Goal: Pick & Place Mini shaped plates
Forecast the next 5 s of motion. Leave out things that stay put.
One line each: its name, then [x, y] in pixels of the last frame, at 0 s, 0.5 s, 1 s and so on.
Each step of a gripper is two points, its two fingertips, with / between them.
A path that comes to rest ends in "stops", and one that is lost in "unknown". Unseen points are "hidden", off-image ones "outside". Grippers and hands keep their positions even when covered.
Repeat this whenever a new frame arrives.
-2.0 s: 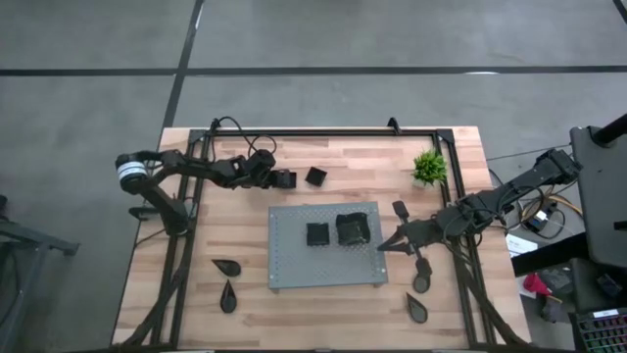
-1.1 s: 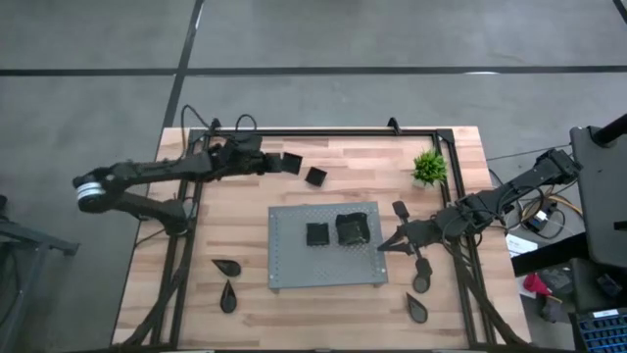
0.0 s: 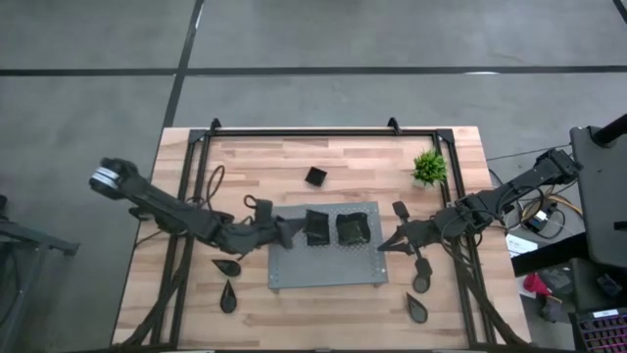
black square mini plate: [316, 222] [315, 232] [315, 239] [315, 237] [311, 238] [304, 233] [301, 225] [313, 231] [319, 234] stops
robot's left gripper: [306, 220]/[306, 220] [306, 231]/[306, 231] [308, 233]/[308, 233] [308, 234]/[308, 234] [306, 236]/[306, 236] [295, 228]/[295, 228] [297, 214]/[297, 214] [313, 222]/[313, 222] stops

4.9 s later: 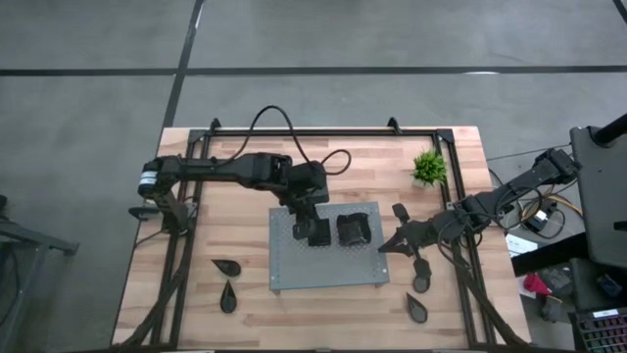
robot's left gripper: [317, 220]/[317, 220] [317, 221]/[317, 222] [318, 219]/[318, 223] [313, 202]/[314, 206] [305, 154]/[308, 156] [306, 161]/[309, 163] [303, 167]/[306, 168] [303, 172]/[306, 174] [304, 177]/[307, 179] [305, 173]/[307, 175] [302, 171]/[305, 173]

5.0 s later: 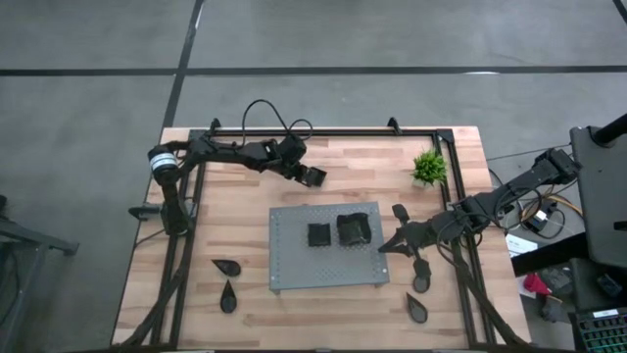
robot's left gripper: [302, 171]/[305, 173] [300, 170]/[307, 174] [302, 169]/[311, 173] [303, 171]/[309, 174] [304, 173]/[308, 175] [310, 172]/[310, 172] [314, 168]/[314, 168] [307, 159]/[307, 159] [299, 156]/[299, 156] [300, 168]/[300, 168] [299, 172]/[299, 172]

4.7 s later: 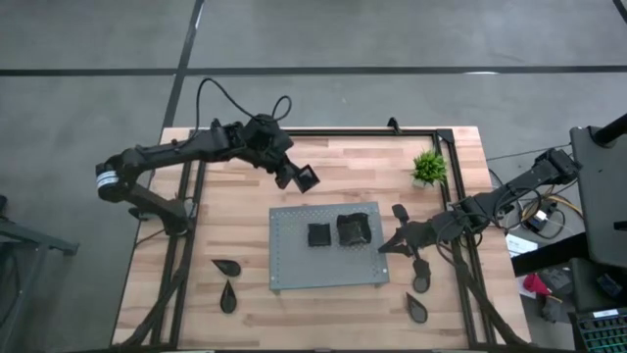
black square mini plate: [306, 178] [305, 180] [305, 181] [305, 182] [312, 205] [315, 229] [321, 234] stops
robot's left gripper: [299, 171]/[299, 171] [299, 172]/[299, 172] [299, 172]/[299, 172] [299, 174]/[299, 174] [310, 191]/[310, 191] [313, 222]/[313, 222] [319, 225]/[319, 225] [317, 225]/[317, 225] [318, 220]/[318, 222] [313, 219]/[313, 223] [293, 214]/[293, 217]

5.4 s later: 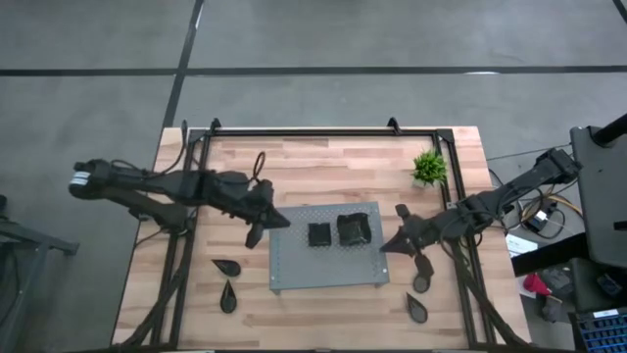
black teardrop mini plate: [421, 280] [421, 280] [421, 280] [421, 280] [421, 280] [421, 280] [421, 280] [422, 281] [422, 282] [422, 288] [399, 281]
robot's left gripper: [289, 223]/[289, 223] [285, 235]/[285, 235] [271, 239]/[271, 240] stops
robot's right gripper: [381, 250]/[381, 250] [400, 268]/[400, 268] [422, 280]/[422, 280] [433, 281]/[435, 279] [430, 277]/[434, 274] [428, 276]/[433, 273] [425, 277]/[430, 274] [428, 278]/[430, 276] [428, 277]/[428, 277] [426, 283]/[426, 283] [404, 272]/[404, 272]

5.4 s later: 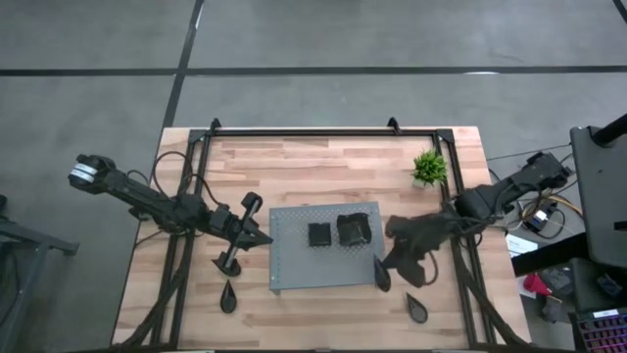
black teardrop mini plate: [381, 275] [372, 269] [364, 269] [363, 264] stops
robot's right gripper: [383, 266]/[383, 266] [376, 260]/[376, 260] [364, 265]/[364, 265] [362, 258]/[362, 258] [362, 258]/[362, 258] [361, 255]/[361, 255] [361, 256]/[361, 254] [369, 255]/[368, 251] [386, 273]/[386, 270] [406, 290]/[406, 287] [423, 292]/[423, 289]

